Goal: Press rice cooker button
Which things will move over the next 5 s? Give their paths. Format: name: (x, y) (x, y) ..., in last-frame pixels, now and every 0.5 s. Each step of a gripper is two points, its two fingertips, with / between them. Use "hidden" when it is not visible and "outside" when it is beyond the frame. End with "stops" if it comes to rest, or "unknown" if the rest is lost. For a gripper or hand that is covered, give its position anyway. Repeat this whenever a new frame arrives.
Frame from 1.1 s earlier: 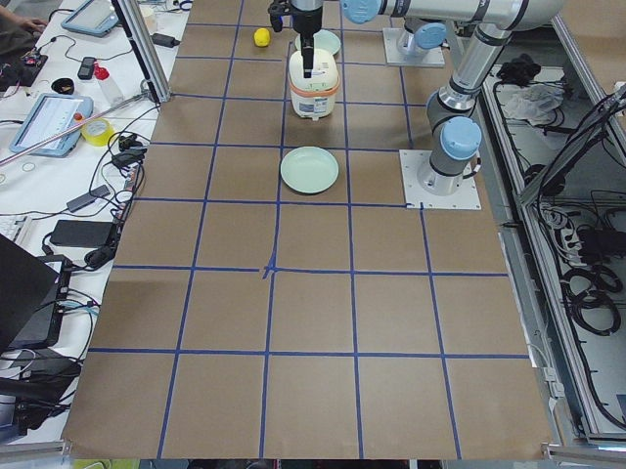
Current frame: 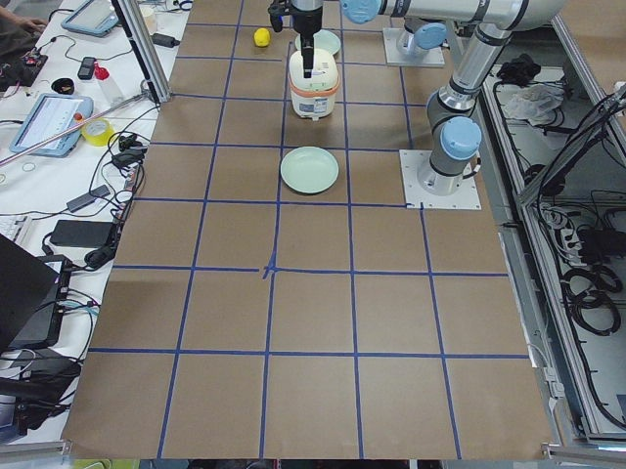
white rice cooker lid: (314, 68) (314, 68) (314, 68) (314, 68) (314, 68) (314, 68) (314, 68) (314, 68) (314, 66) (314, 60) (314, 54)
right gripper: outside outside outside outside outside outside (311, 25)/(311, 23) (313, 45)/(313, 43) (313, 49)/(313, 47) (312, 33)/(312, 32) (311, 18)/(311, 16)

